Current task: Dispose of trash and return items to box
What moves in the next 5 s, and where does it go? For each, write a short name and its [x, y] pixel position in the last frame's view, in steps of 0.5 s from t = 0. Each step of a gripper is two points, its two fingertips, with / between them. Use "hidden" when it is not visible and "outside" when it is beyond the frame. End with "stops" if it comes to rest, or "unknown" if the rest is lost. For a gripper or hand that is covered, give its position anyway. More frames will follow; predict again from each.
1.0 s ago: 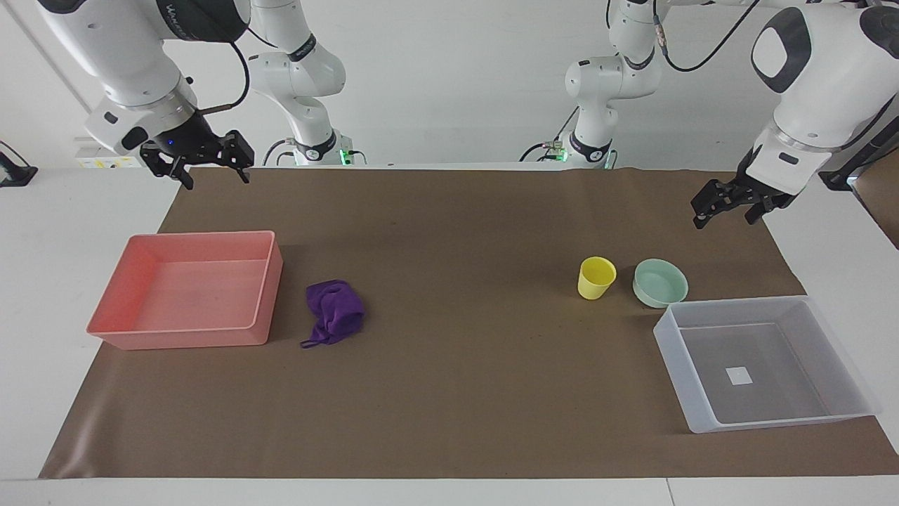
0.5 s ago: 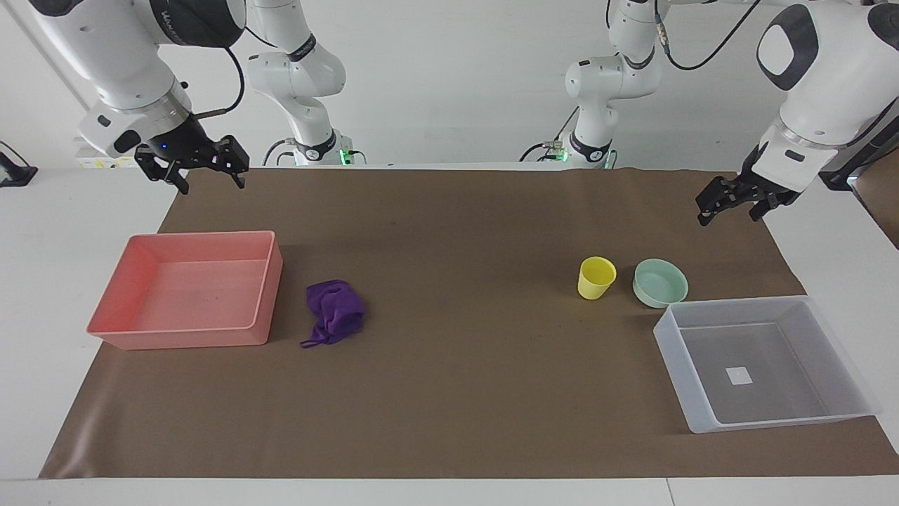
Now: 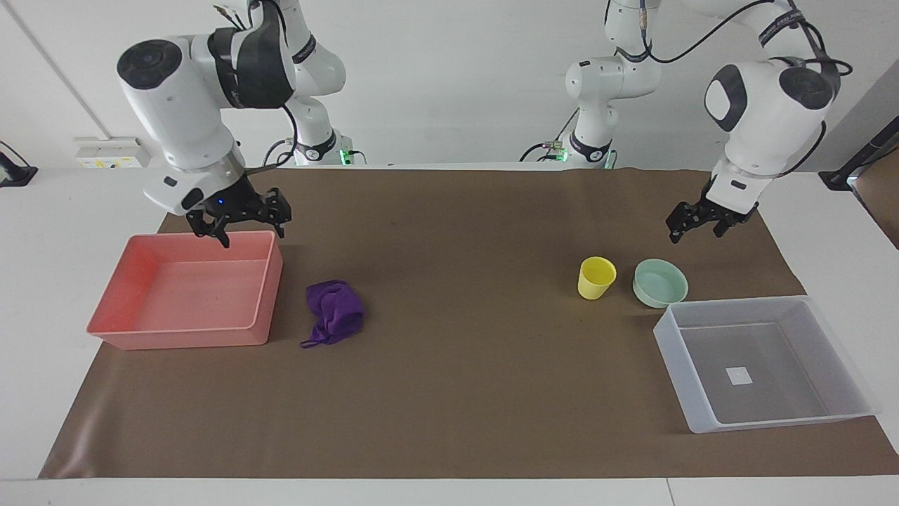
purple cloth: [334, 311] [334, 311] [334, 311] [328, 312] [297, 287] [255, 258] [210, 262] [207, 274] [217, 284] stops
pale green bowl: [660, 282] [660, 282] [663, 281] [689, 276] [731, 319] [736, 373] [732, 377] stops
yellow cup: [597, 277] [597, 277] [597, 277] [597, 277] [597, 277] [597, 277] [597, 277] [597, 277] [599, 278] [665, 298] [721, 345]
robot's left gripper: [676, 241]/[716, 235] [670, 287]/[701, 278] [676, 293]/[681, 292] [704, 266]/[705, 266] [758, 335]/[759, 335] [753, 370]/[764, 365] [652, 277]/[691, 267] [609, 269]/[637, 263] [611, 275]/[616, 274] [657, 282]/[658, 282] [747, 340]/[748, 339]
robot's right gripper: [230, 245]/[280, 237] [287, 310]/[330, 300] [316, 318]/[355, 308] [330, 315]/[341, 313] [292, 279]/[298, 279] [213, 235]/[219, 234] [166, 242]/[171, 242] [196, 270]/[205, 269] [177, 266]/[219, 260] [214, 243]/[260, 238] [198, 197]/[248, 191]

